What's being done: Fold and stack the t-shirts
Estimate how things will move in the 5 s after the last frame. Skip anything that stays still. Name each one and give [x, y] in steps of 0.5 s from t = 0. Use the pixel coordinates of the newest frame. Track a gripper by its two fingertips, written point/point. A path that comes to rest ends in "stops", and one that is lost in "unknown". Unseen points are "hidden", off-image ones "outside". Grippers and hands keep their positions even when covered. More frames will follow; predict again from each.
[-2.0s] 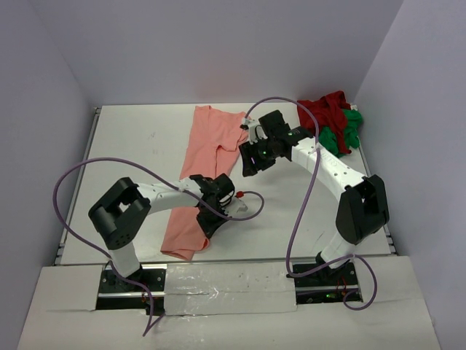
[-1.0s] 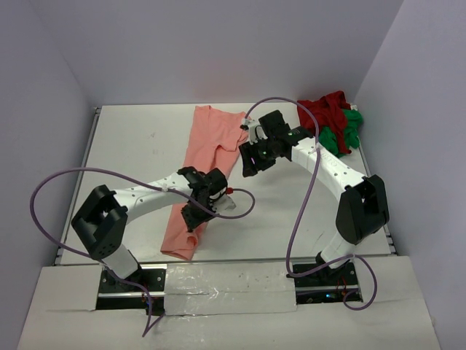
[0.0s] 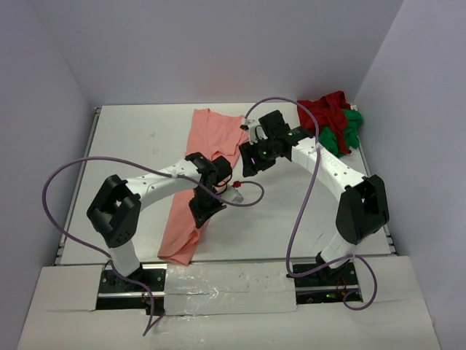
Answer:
robot's left gripper: [200, 228]/[200, 228] [207, 231]/[215, 247] [195, 195]/[208, 213] [179, 152]/[199, 163] [181, 149]/[201, 155] [180, 142]/[200, 146] [179, 143]/[200, 146] [168, 138]/[190, 141] stops
robot's right gripper: [244, 175]/[254, 170] [244, 175]/[254, 170] [244, 173]/[252, 169] [233, 153]/[233, 153] [229, 135]/[229, 135] [221, 138]/[221, 138] [220, 148]/[220, 148] [211, 150]/[211, 150] [231, 119]/[231, 119] [231, 125]/[231, 125] [231, 142]/[231, 142]

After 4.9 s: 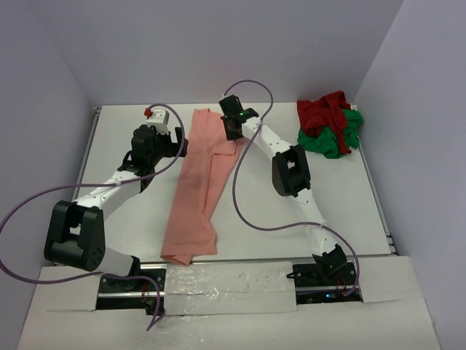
salmon pink t-shirt: [202, 184] [193, 187] [181, 195] [197, 191] [197, 191] [197, 191] [197, 191] [196, 191] [192, 187] [189, 183] [189, 183]
robot's left gripper: [165, 138]/[187, 140] [163, 135]/[185, 137] [163, 136]/[185, 139] [177, 146]/[191, 149] [198, 142]/[198, 142] [219, 147]/[219, 147] [225, 132]/[225, 132] [223, 130]/[223, 130] [205, 122]/[205, 122] [189, 105]/[189, 105] [145, 86]/[169, 88]
robot's right gripper: [233, 139]/[233, 139] [222, 146]/[222, 146] [194, 163]/[194, 163] [221, 142]/[232, 139] [231, 99]/[241, 97] [243, 126]/[251, 123] [246, 120]/[254, 117] [250, 116]/[259, 112] [252, 114]/[261, 111] [257, 116]/[267, 113] [250, 147]/[264, 140]

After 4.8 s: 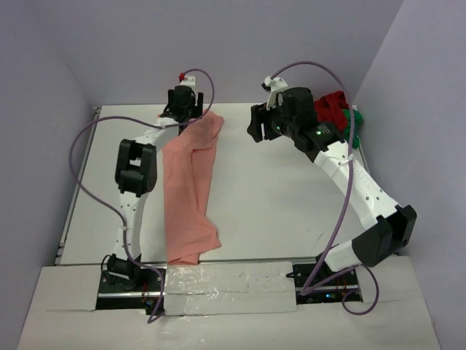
salmon pink t-shirt: [189, 183] [189, 183] [189, 183] [189, 183] [189, 183] [189, 183] [189, 183] [189, 183] [189, 183] [189, 184] [197, 166]
robot's left gripper: [177, 106]/[196, 108] [122, 124]/[147, 129] [149, 194]/[164, 198] [156, 209]/[168, 209] [161, 211]/[171, 210] [156, 173]/[167, 176] [163, 154]/[163, 154] [190, 171]/[190, 171] [186, 193]/[186, 193] [185, 207]/[185, 207] [195, 184]/[195, 184]
robot's right gripper: [248, 130]/[263, 124] [258, 180]/[270, 172] [254, 193]/[265, 187] [248, 181]/[258, 175] [244, 177]/[255, 171] [245, 177]/[253, 172] [246, 174]/[253, 169] [246, 170]/[253, 165] [246, 168]/[253, 164] [250, 159]/[258, 155] [253, 147]/[261, 142]

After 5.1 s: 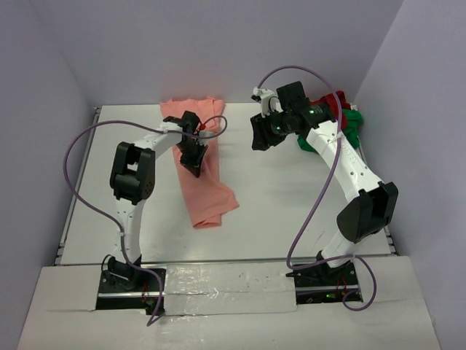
robot's left gripper: [198, 176]/[198, 176] [203, 161]/[203, 161] [203, 176]/[203, 176] [204, 186]/[207, 187] [195, 174]/[208, 182] [194, 205]/[206, 211] [198, 225]/[210, 233] [191, 225]/[205, 233] [196, 226]/[211, 233] [192, 197]/[207, 208] [157, 159]/[179, 170]
robot's right gripper: [253, 147]/[261, 142] [255, 145]/[263, 140] [255, 146]/[264, 141] [257, 149]/[269, 141] [253, 180]/[264, 172] [251, 179]/[263, 171] [252, 178]/[263, 170] [251, 178]/[263, 170] [248, 178]/[259, 171] [247, 175]/[257, 168] [257, 175]/[270, 167]

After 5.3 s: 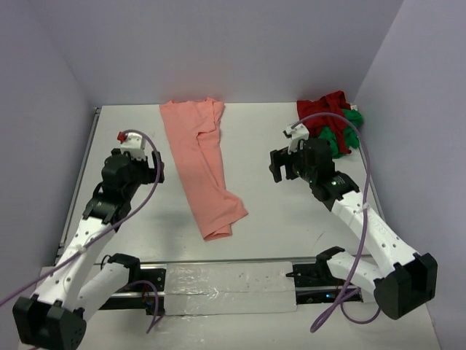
salmon pink t-shirt: [203, 167] [203, 167] [203, 167] [203, 167] [203, 167] [203, 167] [202, 168] [201, 162] [199, 147] [196, 141] [196, 141]
robot's left gripper: [139, 161]/[163, 163] [135, 172]/[156, 168] [146, 184]/[166, 181] [148, 183]/[168, 180] [149, 180]/[169, 178] [155, 182]/[174, 181] [164, 185]/[180, 186] [183, 199]/[196, 199] [190, 212]/[203, 211] [179, 179]/[191, 181] [166, 152]/[180, 157]
robot's right gripper: [270, 166]/[290, 158] [261, 182]/[279, 173] [244, 213]/[257, 204] [233, 227]/[245, 217] [221, 224]/[234, 214] [217, 231]/[229, 221] [223, 229]/[223, 229] [225, 218]/[225, 218] [229, 189]/[229, 189] [210, 161]/[210, 161] [204, 163]/[204, 163]

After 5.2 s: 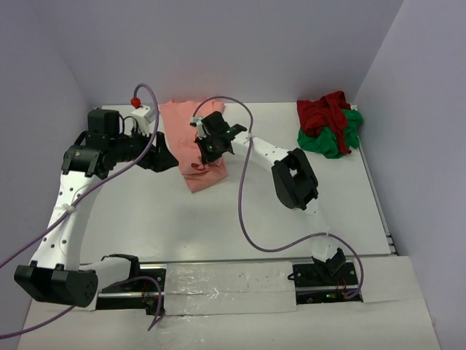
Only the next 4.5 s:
robot's left gripper: [165, 156]/[178, 162] [168, 169]/[181, 175] [167, 172]/[180, 178] [164, 173]/[177, 180] [174, 176]/[187, 178] [171, 174]/[185, 176] [159, 163]/[177, 167] [152, 153]/[171, 156] [150, 152]/[169, 155] [148, 151]/[167, 154]
robot's right gripper: [204, 162]/[204, 162] [188, 146]/[204, 137] [192, 151]/[209, 141] [192, 143]/[209, 134] [202, 165]/[219, 156] [214, 186]/[229, 174] [214, 175]/[221, 155] [211, 181]/[212, 164] [207, 186]/[208, 167] [206, 194]/[207, 171]

